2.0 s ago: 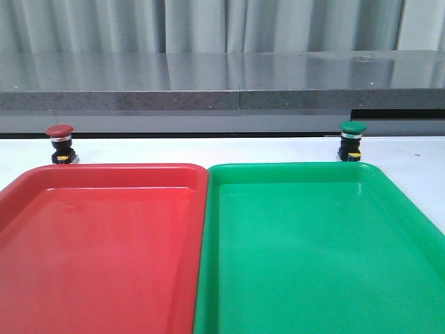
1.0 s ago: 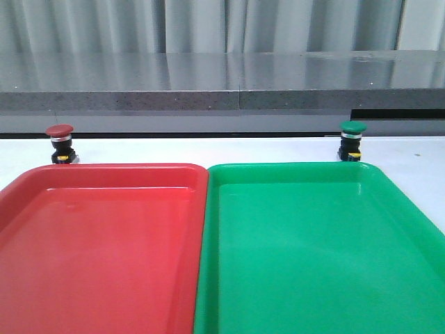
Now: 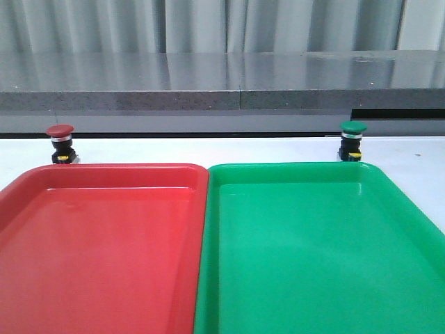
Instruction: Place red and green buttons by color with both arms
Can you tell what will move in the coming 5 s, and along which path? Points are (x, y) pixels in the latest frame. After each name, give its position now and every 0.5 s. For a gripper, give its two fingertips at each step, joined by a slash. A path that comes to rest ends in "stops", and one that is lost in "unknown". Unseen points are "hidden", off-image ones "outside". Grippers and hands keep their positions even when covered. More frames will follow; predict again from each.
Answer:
red mushroom push button: (62, 145) (62, 145) (62, 145) (62, 145) (62, 145) (62, 145) (63, 145) (61, 125) (58, 90) (74, 123) (95, 157)
robot's left gripper: outside outside outside (17, 80)/(62, 79) (43, 115)/(84, 115) (52, 132)/(92, 132) (59, 132)/(87, 132) (62, 131)/(83, 131) (43, 54)/(65, 49) (77, 106)/(101, 100) (89, 138)/(113, 132)

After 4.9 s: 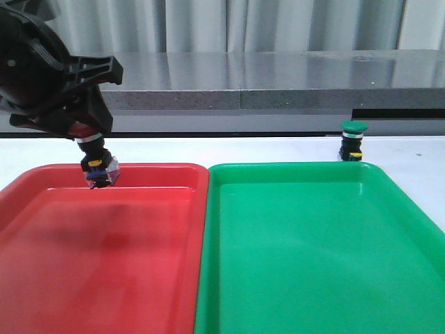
red mushroom push button: (95, 155) (96, 167) (98, 178) (100, 189) stops
robot's left gripper: (89, 131)/(113, 125) (92, 168)/(117, 163) (88, 172)/(120, 166) (78, 170)/(125, 160) (20, 67)/(69, 55) outside outside stops

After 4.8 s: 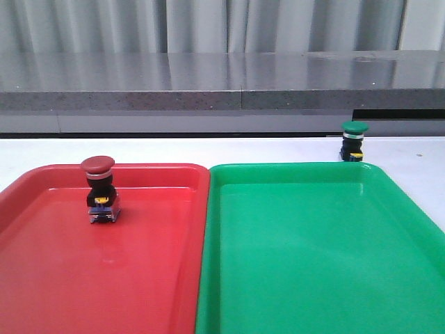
robot's right gripper: outside outside outside outside outside outside outside outside outside (390, 11)/(443, 16) (335, 66)/(380, 67)

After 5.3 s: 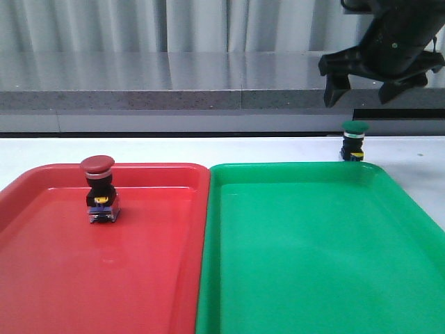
green mushroom push button: (352, 142) (352, 142) (353, 142) (337, 142) (321, 142) (305, 142) (306, 159) (308, 176) (309, 184) stops
robot's right gripper: (329, 105)/(372, 104) (328, 134)/(370, 132) (339, 137)/(363, 136) (338, 89)/(363, 88) (318, 77)/(343, 75) (290, 128)/(316, 126) (294, 165)/(321, 163) (294, 169)/(322, 166) (290, 169)/(325, 166) (278, 138)/(321, 137) (325, 2)/(373, 2)

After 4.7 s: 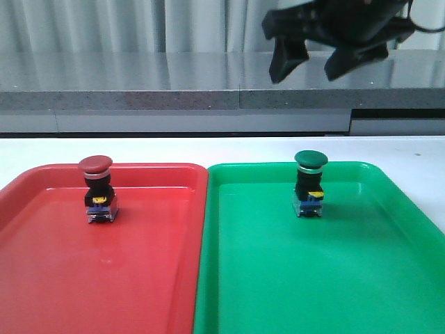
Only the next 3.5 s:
robot's right gripper: (275, 81)/(319, 81) outside outside outside stops

